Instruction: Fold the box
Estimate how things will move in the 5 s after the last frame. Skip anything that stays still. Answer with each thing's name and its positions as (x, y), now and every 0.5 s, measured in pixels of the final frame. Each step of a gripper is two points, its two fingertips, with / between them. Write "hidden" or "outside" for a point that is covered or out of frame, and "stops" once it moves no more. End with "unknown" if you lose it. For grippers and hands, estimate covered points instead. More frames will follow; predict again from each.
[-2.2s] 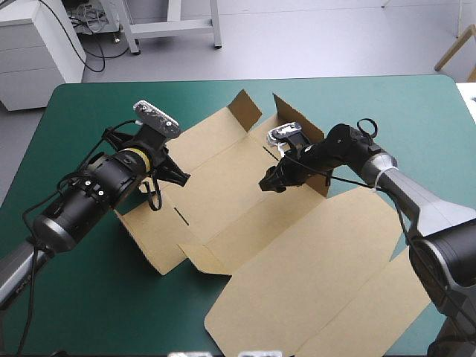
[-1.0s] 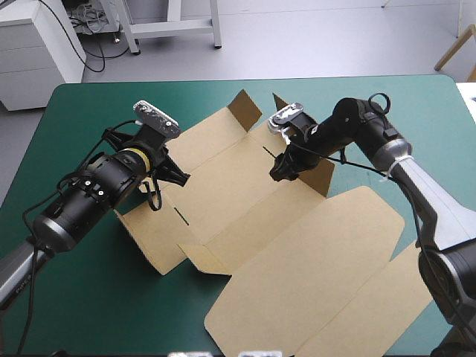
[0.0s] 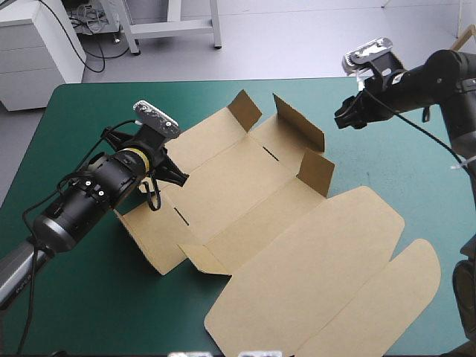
brown cardboard box: (278, 234) (278, 234) (278, 234) (278, 234) (278, 234) (278, 234) (278, 229) (278, 220) (269, 222) (261, 224) (258, 226)
right gripper: (356, 127)/(362, 125) (360, 142)/(367, 141) (350, 154)/(359, 152) (329, 164)/(343, 160) (313, 174)/(332, 168) (309, 177)/(324, 173) (309, 170)/(314, 168) (303, 155)/(307, 152) (284, 156)/(286, 152) (265, 156)/(266, 151) (257, 158)/(257, 153)

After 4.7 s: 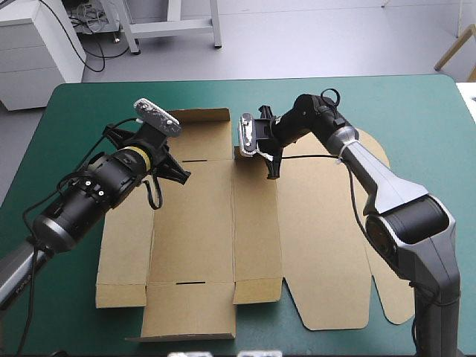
left gripper: (158, 208)/(112, 182) (158, 208)/(112, 182) (158, 208)/(113, 182) (158, 208)/(113, 182) (155, 209)/(110, 183) (143, 203)/(103, 183) (124, 197)/(91, 184) (72, 200)/(53, 192) (59, 203)/(49, 198) (97, 226)/(79, 234) (132, 240)/(111, 251)
right gripper: (257, 156)/(257, 151) (257, 159)/(257, 154) (257, 155)/(260, 143) (280, 146)/(288, 132) (351, 122)/(363, 118) (383, 146)/(397, 144) (410, 168)/(425, 167) (409, 178)/(424, 176) (409, 182)/(423, 181) stops

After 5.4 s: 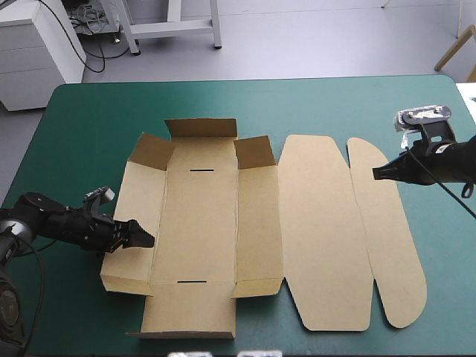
brown cardboard box: (260, 227) (262, 226) (261, 214) (262, 206) (273, 213) (269, 237) (271, 243) (271, 247) stops
left gripper: (154, 242)/(136, 248) (148, 245)/(138, 247) (145, 217)/(138, 218) (149, 185)/(144, 185) (170, 164)/(164, 155) (196, 186)/(191, 166) (209, 184)/(207, 169) (215, 183)/(215, 172) stops
right gripper: (408, 182)/(423, 181) (408, 182)/(423, 181) (415, 175)/(430, 173) (423, 167)/(439, 165) (431, 160)/(448, 158) (431, 161)/(447, 159) (429, 167)/(445, 165) (425, 160)/(440, 158) (404, 92)/(413, 91) (369, 96)/(376, 96) (360, 120)/(366, 121)

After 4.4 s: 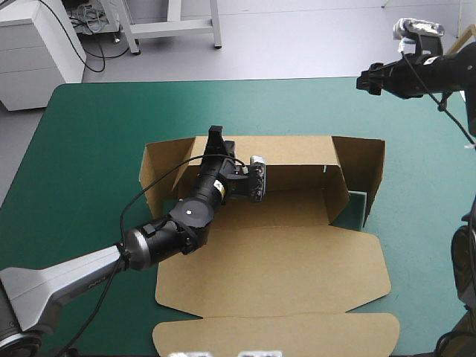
brown cardboard box: (270, 248) (269, 249) (268, 249) (267, 250) (267, 251) (265, 251) (258, 250) (250, 249) (246, 248) (245, 247) (259, 246)
left gripper: (213, 184)/(213, 173) (213, 183)/(213, 173) (213, 183)/(213, 173) (213, 183)/(213, 173) (213, 183)/(213, 173) (213, 183)/(213, 173) (212, 183)/(212, 173) (211, 182)/(211, 172) (207, 180)/(207, 170) (206, 181)/(206, 167) (220, 191)/(223, 160)
right gripper: (370, 92)/(377, 92) (361, 116)/(368, 117) (353, 140)/(359, 142) (351, 158)/(355, 162) (344, 174)/(346, 179) (337, 188)/(339, 191) (332, 198)/(334, 202) (317, 208)/(324, 209) (304, 205)/(318, 202) (308, 188)/(323, 186) (312, 179)/(322, 178)

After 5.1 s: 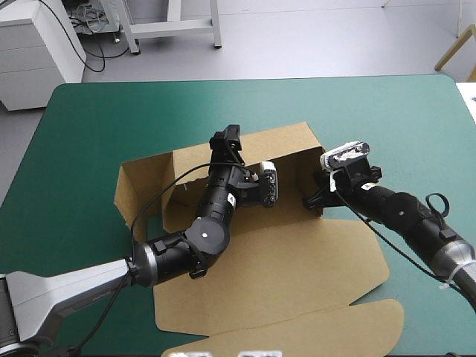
brown cardboard box: (262, 246) (268, 240) (267, 240) (266, 241) (265, 239) (277, 232) (293, 235) (292, 238) (291, 236) stops
left gripper: (222, 193)/(226, 159) (236, 224)/(246, 175) (201, 205)/(179, 160) (151, 177)/(106, 143) (104, 177)/(58, 154) (78, 196)/(31, 178) (75, 196)/(28, 180) (79, 197)/(31, 181) stops
right gripper: (313, 177)/(322, 176) (320, 167)/(328, 167) (318, 169)/(327, 169) (318, 170)/(326, 170) (316, 165)/(325, 165) (331, 155)/(339, 155) (351, 157)/(359, 157) (335, 153)/(342, 152) (338, 132)/(346, 131) (339, 115)/(350, 113) (327, 131)/(343, 128)

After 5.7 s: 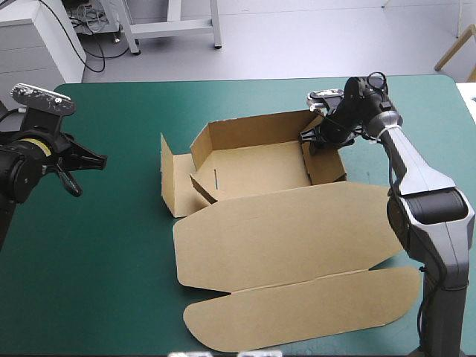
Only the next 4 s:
brown cardboard box: (291, 231) (295, 232) (302, 220) (320, 191) (314, 187) (310, 190) (306, 193) (304, 191) (302, 187)
left gripper: (80, 196)/(33, 180) (80, 196)/(33, 181) (83, 198)/(42, 182) (99, 185)/(80, 173) (113, 162)/(109, 159) (147, 160)/(144, 159) (181, 157)/(180, 159) (192, 148)/(192, 152) (198, 137)/(198, 142)
right gripper: (312, 153)/(335, 147) (322, 149)/(329, 146) (339, 129)/(346, 127) (385, 99)/(392, 98) (388, 96)/(395, 95) (382, 97)/(390, 96) (377, 99)/(384, 97) (361, 99)/(368, 97) (342, 98)/(349, 97)

